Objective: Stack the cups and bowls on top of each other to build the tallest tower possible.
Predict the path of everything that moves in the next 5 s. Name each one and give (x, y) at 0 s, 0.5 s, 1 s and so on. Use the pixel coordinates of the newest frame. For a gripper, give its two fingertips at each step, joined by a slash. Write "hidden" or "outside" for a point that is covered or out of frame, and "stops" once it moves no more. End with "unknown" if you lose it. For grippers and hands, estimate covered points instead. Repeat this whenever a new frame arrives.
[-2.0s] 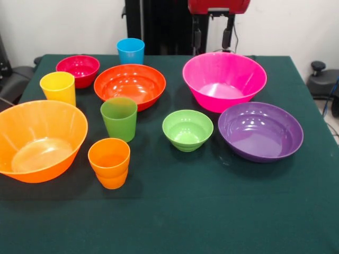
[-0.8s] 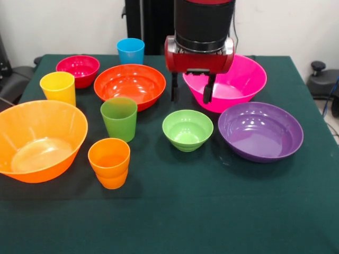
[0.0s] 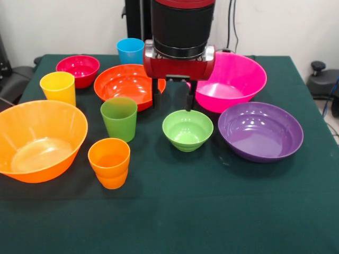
green cup: (120, 119) (120, 119) (120, 119) (120, 119) (120, 119) (120, 119) (120, 119) (120, 119) (123, 118) (130, 118) (131, 118)
gripper: (188, 110)/(164, 109) (161, 111)/(137, 109) (129, 113)/(106, 109) (114, 108)/(92, 104) (131, 104)/(111, 101) (143, 104)/(124, 102) (142, 109)/(123, 107) (133, 114)/(114, 111) (140, 115)/(121, 114) (152, 115)/(133, 114) (155, 112)/(137, 112)

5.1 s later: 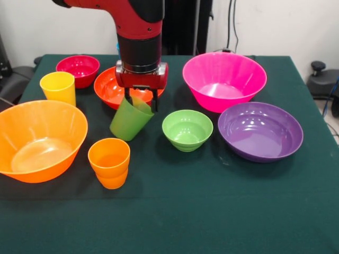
green cup: (131, 118) (128, 119) (120, 120) (110, 124) (105, 128) (102, 129) stops
gripper: (155, 112)/(137, 111) (152, 111)/(134, 111) (143, 112)/(126, 111) (135, 118)/(116, 116) (125, 124)/(106, 122) (121, 126)/(102, 124) (118, 127)/(98, 125) (121, 117)/(102, 116) (128, 112)/(110, 111) (131, 115)/(111, 115) (129, 116)/(110, 116)

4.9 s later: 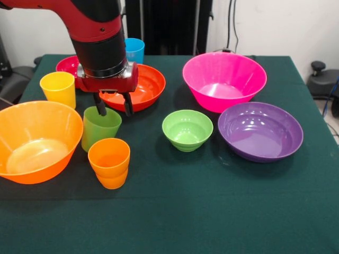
green cup: (101, 130) (101, 130) (101, 130) (101, 130) (101, 133) (98, 139) (103, 125) (99, 108) (81, 106) (59, 102) (31, 99)
orange cup: (110, 162) (110, 162) (110, 162) (110, 162) (110, 171) (113, 210) stops
gripper: (130, 116)/(110, 116) (127, 119)/(107, 119) (123, 130)/(103, 130) (129, 135)/(109, 135) (134, 136)/(122, 136) (119, 135)/(119, 135) (124, 122)/(124, 122) (122, 103)/(122, 103) (105, 101)/(105, 101) (85, 97)/(85, 97) (59, 95)/(59, 95)

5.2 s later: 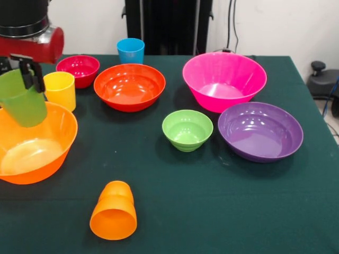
green cup: (20, 97) (4, 106) (19, 123) (38, 144) stops
gripper: (43, 93)/(43, 93) (22, 103)/(22, 103) (38, 117)/(38, 117) (62, 126)/(52, 125) (69, 128)/(47, 126) (68, 127)/(46, 125) (73, 126)/(50, 124) (94, 126)/(70, 125) (96, 129)/(72, 128) (85, 128)/(62, 126) (92, 114)/(71, 113)

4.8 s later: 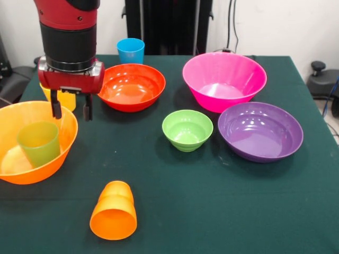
green cup: (40, 145) (40, 145) (40, 145) (40, 145) (46, 145) (48, 146) (36, 143) (39, 141) (64, 141) (97, 154) (106, 164)
orange cup: (114, 211) (114, 211) (114, 211) (114, 211) (114, 211) (114, 211) (114, 211) (114, 211) (114, 211) (118, 212) (137, 215)
large orange bowl: (25, 142) (25, 142) (25, 142) (25, 142) (30, 144) (31, 146) (23, 139) (28, 137) (54, 136) (85, 146) (96, 155)
gripper: (87, 122)/(65, 120) (97, 107)/(77, 106) (95, 115)/(75, 113) (93, 123)/(73, 120) (92, 122)/(73, 119) (88, 128)/(69, 126) (76, 133)/(75, 132) (76, 132)/(76, 132) (101, 133)/(101, 133) (138, 149)/(138, 149) (148, 166)/(148, 166)

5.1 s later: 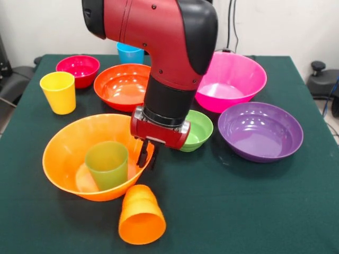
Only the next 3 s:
orange cup: (141, 216) (153, 214) (154, 214) (149, 215) (144, 215) (141, 216) (140, 216)
gripper: (148, 168)/(148, 168) (144, 173)/(144, 173) (152, 177)/(135, 171) (157, 168)/(137, 161) (161, 150)/(140, 142) (168, 155)/(145, 146) (180, 160)/(155, 152)

